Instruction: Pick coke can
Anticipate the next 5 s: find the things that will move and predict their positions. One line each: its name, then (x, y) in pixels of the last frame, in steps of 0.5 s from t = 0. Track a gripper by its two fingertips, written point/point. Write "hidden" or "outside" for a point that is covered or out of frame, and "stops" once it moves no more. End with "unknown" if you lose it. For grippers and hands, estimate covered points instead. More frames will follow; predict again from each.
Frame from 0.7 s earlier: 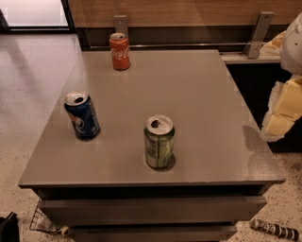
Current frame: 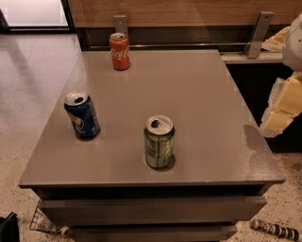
robot gripper: (265, 133)/(263, 46) (233, 112)/(243, 38) (200, 92)/(222, 30) (176, 76)/(207, 23) (167, 68)/(202, 18) (160, 66)/(195, 22) (149, 64)/(183, 30) (138, 62)/(172, 35) (130, 59)/(162, 34) (121, 57)/(152, 34) (115, 55)/(141, 36)

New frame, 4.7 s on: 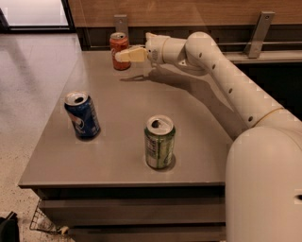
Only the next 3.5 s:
red coke can: (120, 52) (120, 51) (120, 51) (120, 50) (119, 48) (119, 45) (120, 36) (122, 27)
robot gripper: (117, 57)/(147, 35) (114, 54)/(138, 37) (112, 51)/(128, 39) (111, 48)/(122, 39) (110, 45)/(121, 37) (109, 43)/(120, 34) (110, 33)/(122, 23) (111, 24)/(124, 13)

